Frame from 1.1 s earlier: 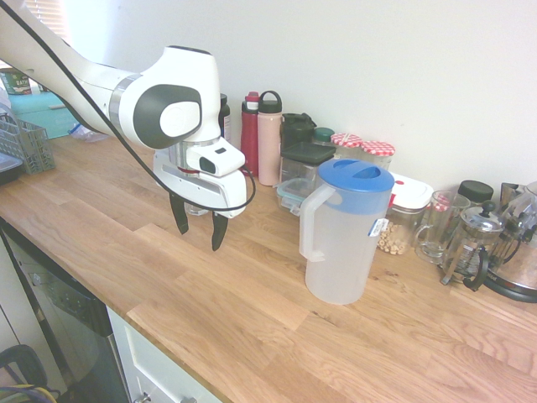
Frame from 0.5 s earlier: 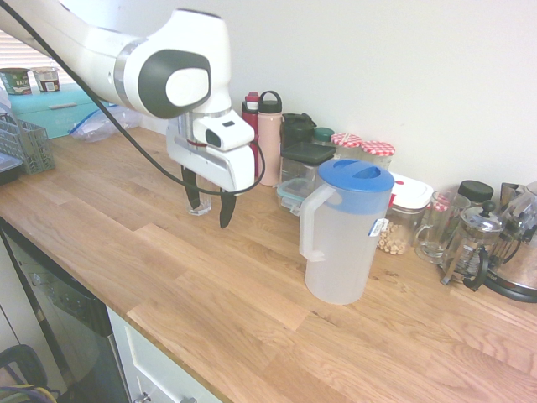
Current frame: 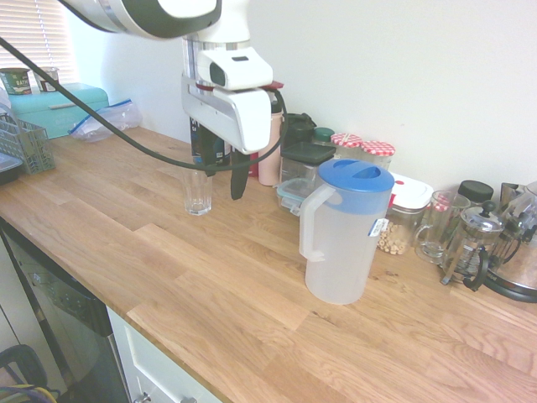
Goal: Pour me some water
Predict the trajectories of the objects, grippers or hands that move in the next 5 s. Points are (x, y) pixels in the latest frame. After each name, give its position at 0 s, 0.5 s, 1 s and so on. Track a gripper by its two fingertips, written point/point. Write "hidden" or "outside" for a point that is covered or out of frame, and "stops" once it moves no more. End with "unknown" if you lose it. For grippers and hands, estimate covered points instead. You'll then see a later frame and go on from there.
translucent pitcher with blue lid: (346, 231) (346, 231) (346, 231) (346, 231) (346, 231) (341, 229) (334, 226) (322, 217) (279, 185) (225, 169) (222, 169)
gripper: (237, 189)/(213, 168) (273, 190)/(247, 165) (319, 212)/(287, 185) (335, 216)/(300, 192) (329, 221)/(298, 201) (314, 215)/(298, 205) (305, 212)/(302, 210) (302, 204)/(298, 202) (268, 167)/(264, 165) (212, 146)/(208, 145) (220, 134)/(216, 134)

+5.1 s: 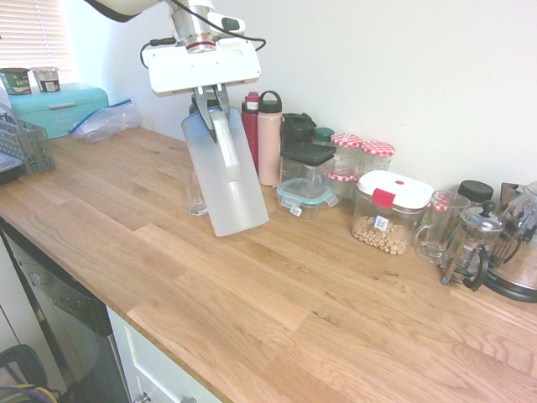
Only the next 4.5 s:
translucent pitcher with blue lid: (224, 170) (219, 166) (215, 162) (227, 151) (239, 137) (262, 163) (287, 196) (308, 203) (319, 216) (322, 225)
gripper: (223, 130)/(219, 130) (210, 115)/(207, 116) (200, 113)/(197, 115) (205, 115)/(202, 117) (237, 87)/(233, 89) (280, 142)/(275, 143) (282, 178)/(278, 178) (299, 192)/(296, 191) (303, 207)/(300, 206) (308, 218)/(304, 217)

